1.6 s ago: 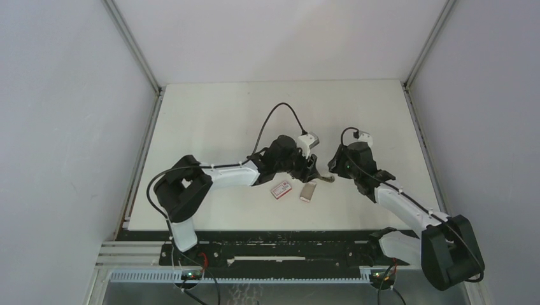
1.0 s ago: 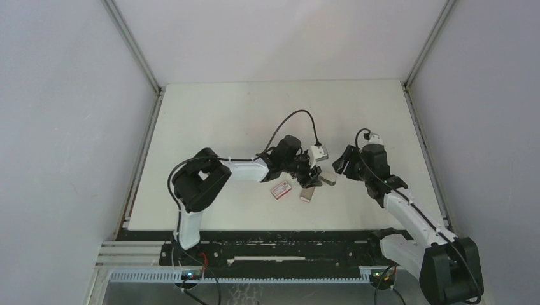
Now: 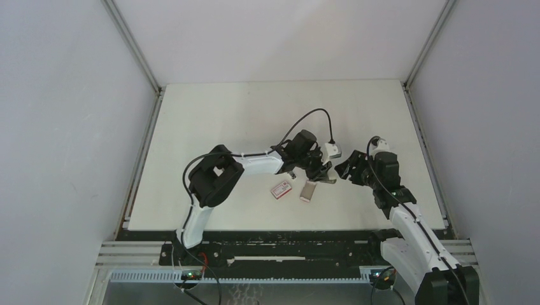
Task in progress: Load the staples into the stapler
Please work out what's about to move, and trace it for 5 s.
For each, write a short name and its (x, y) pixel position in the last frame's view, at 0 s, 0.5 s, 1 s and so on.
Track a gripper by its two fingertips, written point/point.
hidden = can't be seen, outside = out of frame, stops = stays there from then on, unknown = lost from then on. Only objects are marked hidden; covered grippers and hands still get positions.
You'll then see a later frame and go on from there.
robot's left gripper: (327, 174)/(329, 180) (324, 181)/(327, 190) (324, 179)/(328, 188) (327, 179)/(329, 183) (319, 181)/(322, 185) (320, 183)/(323, 188) (320, 183)/(323, 187) (320, 183)/(323, 187) (261, 175)/(266, 176) (240, 183)/(248, 184) (238, 164)/(253, 167)
robot's right gripper: (337, 167)/(349, 170) (337, 167)/(350, 170) (339, 166)/(352, 170) (344, 165)/(358, 169) (329, 174)/(341, 182) (319, 172)/(326, 179) (320, 176)/(322, 178) (318, 172)/(329, 179) (325, 173)/(339, 180) (326, 176)/(341, 182) (318, 181)/(335, 184)

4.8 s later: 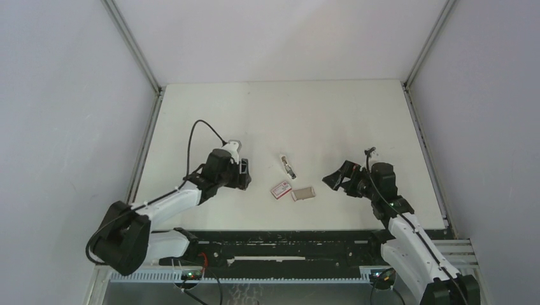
white stapler: (288, 166) (288, 166) (288, 166) (288, 167) (288, 169) (287, 172) (285, 174) (286, 176) (288, 178) (293, 177) (299, 178)
robot's left gripper: (235, 176)/(250, 179) (260, 156)/(271, 159) (281, 152)/(290, 155) (284, 156)/(292, 159) (291, 161)/(297, 165) (287, 161)/(294, 166) (281, 168)/(288, 177) (280, 173)/(286, 184) (284, 178)/(287, 184) (289, 177)/(292, 182) (296, 183)/(298, 186)
robot's right gripper: (323, 179)/(340, 184) (306, 180)/(318, 180) (294, 177)/(302, 177) (290, 177)/(295, 177) (291, 175)/(295, 176) (299, 174)/(307, 174) (309, 170)/(321, 170) (310, 173)/(323, 173) (308, 175)/(321, 175) (306, 176)/(320, 175) (302, 184)/(309, 176)

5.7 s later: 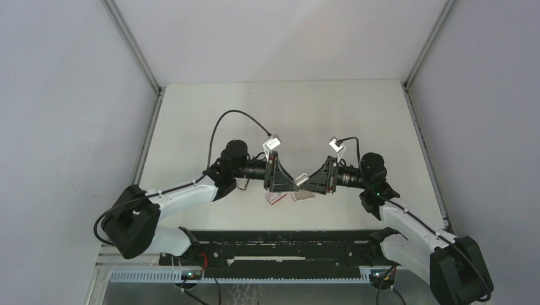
white stapler: (301, 179) (301, 185) (302, 187) (301, 185) (297, 183) (295, 182) (295, 181) (296, 182) (285, 181) (258, 178) (260, 182)
robot's left gripper: (298, 185)/(299, 189) (299, 188)/(300, 191) (298, 189)/(299, 192) (298, 186)/(299, 189) (296, 183)/(299, 189) (287, 180)/(296, 195) (293, 182)/(299, 192) (296, 185)/(300, 191) (277, 187)/(282, 192) (255, 184)/(261, 186) (252, 187)/(264, 191)
robot's right gripper: (299, 185)/(300, 183) (298, 184)/(301, 178) (299, 180)/(299, 178) (298, 182)/(300, 179) (298, 178)/(300, 177) (298, 177)/(301, 177) (297, 178)/(299, 179) (296, 178)/(303, 180) (311, 170)/(324, 173) (315, 172)/(330, 175) (316, 174)/(332, 177)

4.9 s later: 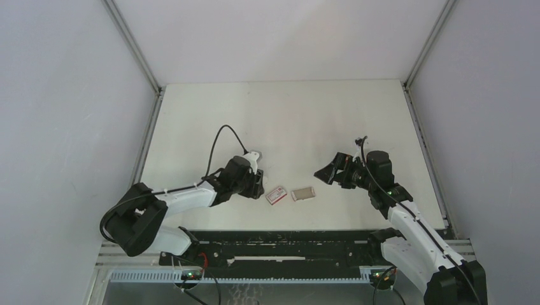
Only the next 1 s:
robot's left gripper: (254, 188)/(263, 191) (247, 171)/(262, 176) (183, 155)/(200, 146)
robot's right gripper: (316, 173)/(331, 176) (317, 173)/(333, 175) (344, 153)/(366, 159)

